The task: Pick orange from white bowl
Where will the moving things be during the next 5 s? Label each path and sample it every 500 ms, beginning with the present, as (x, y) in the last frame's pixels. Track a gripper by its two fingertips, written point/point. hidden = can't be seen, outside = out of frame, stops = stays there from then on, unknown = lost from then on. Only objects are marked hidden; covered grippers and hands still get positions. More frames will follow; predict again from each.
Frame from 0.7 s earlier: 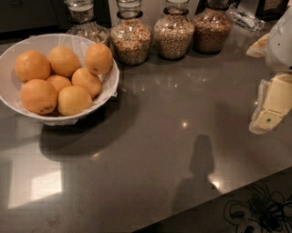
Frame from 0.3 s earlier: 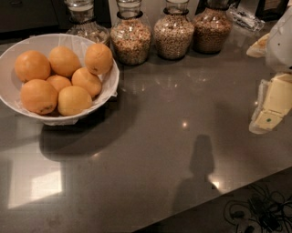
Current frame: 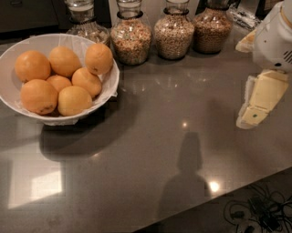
robot gripper: (242, 126)/(237, 48) (208, 105)/(205, 29) (179, 86)/(177, 12) (158, 75)/(156, 1) (150, 78)/(146, 4) (130, 71)/(130, 2) (119, 69)/(119, 7) (113, 69)/(113, 13) (110, 71)/(110, 17) (106, 73)/(106, 23) (102, 74)/(101, 33)

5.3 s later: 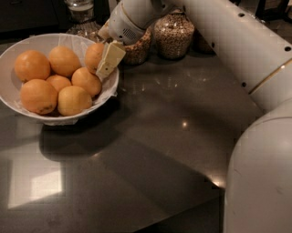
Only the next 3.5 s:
orange: (99, 59) (99, 59) (99, 59) (99, 58) (99, 59) (97, 57) (88, 53) (79, 49)
robot gripper: (100, 76)/(99, 34) (99, 78)/(97, 37) (95, 76)/(94, 43) (94, 72)/(94, 46) (94, 73)/(94, 46) (93, 71)/(92, 45) (86, 68)/(81, 38) (81, 66)/(73, 33)

